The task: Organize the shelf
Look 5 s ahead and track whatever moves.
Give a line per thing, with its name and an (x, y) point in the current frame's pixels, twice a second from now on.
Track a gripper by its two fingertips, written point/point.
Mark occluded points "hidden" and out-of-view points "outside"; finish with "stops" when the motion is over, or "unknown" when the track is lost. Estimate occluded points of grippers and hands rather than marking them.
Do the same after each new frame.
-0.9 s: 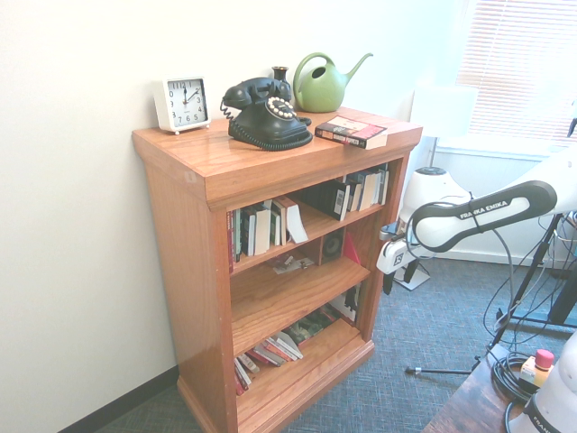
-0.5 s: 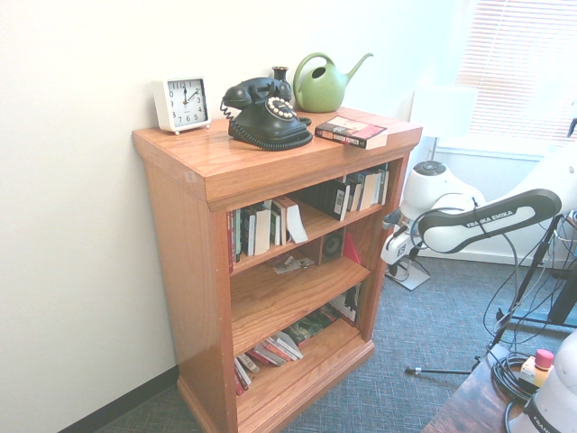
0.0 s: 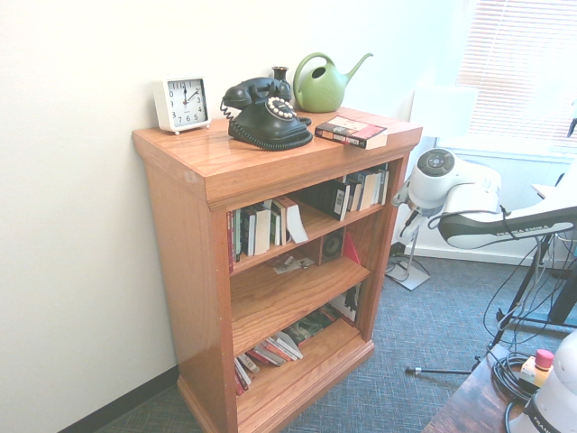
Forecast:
paperback book with red and black cover: (351, 133) (351, 133) (351, 133) (351, 133) (351, 133) (351, 133) (344, 129) (356, 125) (389, 149) (380, 207) (345, 220)
robot gripper: (400, 236)/(416, 237) (396, 188)/(402, 204) (392, 139)/(388, 171) (377, 132)/(372, 164) (368, 126)/(364, 156) (366, 129)/(363, 151) (359, 131)/(357, 143) (366, 126)/(363, 136) (400, 150)/(396, 159) (390, 207)/(385, 215) (356, 219)/(351, 226)

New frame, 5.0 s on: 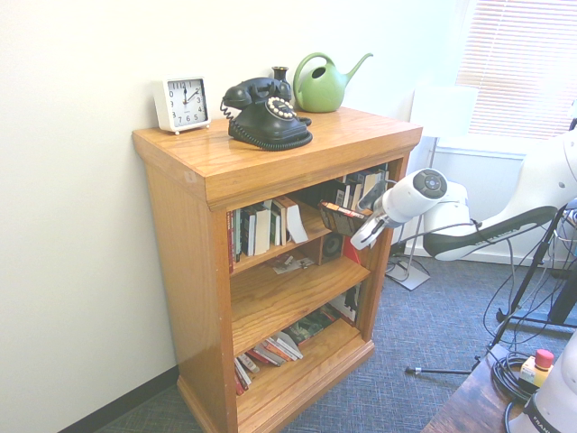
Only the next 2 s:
paperback book with red and black cover: (345, 220) (322, 219) (306, 216) (299, 213) (297, 212)
robot gripper: (356, 219)/(351, 226) (333, 219)/(328, 226) (316, 215)/(312, 222) (311, 210)/(300, 221) (311, 206)/(291, 223)

